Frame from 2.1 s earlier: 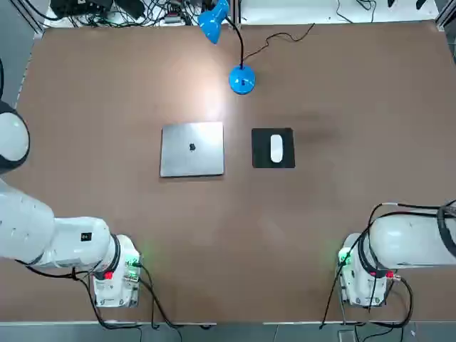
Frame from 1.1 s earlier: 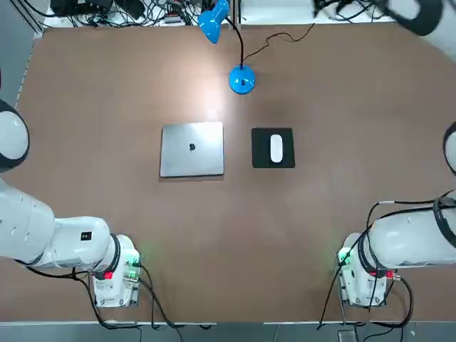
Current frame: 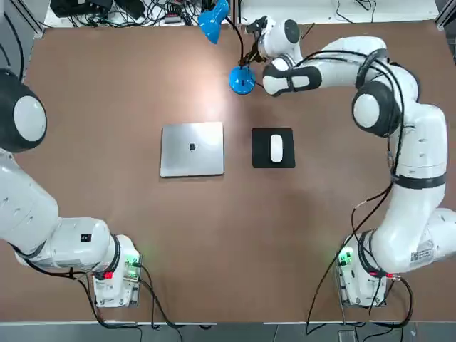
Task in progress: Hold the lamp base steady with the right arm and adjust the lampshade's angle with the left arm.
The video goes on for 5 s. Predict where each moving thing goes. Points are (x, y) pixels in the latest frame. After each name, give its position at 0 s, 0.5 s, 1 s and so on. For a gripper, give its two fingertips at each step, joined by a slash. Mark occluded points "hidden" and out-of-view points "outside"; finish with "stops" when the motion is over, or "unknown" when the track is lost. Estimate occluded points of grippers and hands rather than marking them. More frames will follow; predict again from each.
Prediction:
left gripper: outside outside outside outside (205, 11)/(213, 10) (209, 17)/(216, 18) (209, 17)/(216, 19) (212, 15)/(219, 18) (215, 16)/(222, 19) (216, 19)/(224, 22) (216, 20)/(224, 24)

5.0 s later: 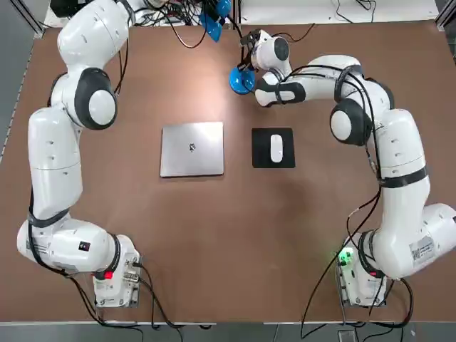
blue lampshade: (214, 19) (214, 20) (214, 21) (214, 21) (214, 21) (215, 24) (215, 27) (215, 29) (216, 31) stops

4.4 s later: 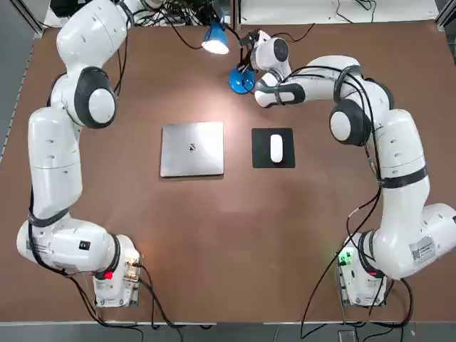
left gripper: (219, 19)/(225, 28) (216, 22)/(224, 25) (212, 25)/(223, 23) (205, 25)/(217, 20) (197, 24)/(209, 16) (161, 16)/(171, 9) outside outside (100, 16)/(110, 7) (88, 21)/(100, 12) (86, 21)/(98, 13)
right gripper: (238, 68)/(243, 71) (238, 68)/(243, 71) (238, 68)/(243, 71) (238, 68)/(243, 71) (238, 68)/(243, 71) (238, 68)/(243, 71) (237, 65)/(245, 69) (234, 65)/(248, 70) (252, 58)/(261, 63) (296, 34)/(301, 43) outside

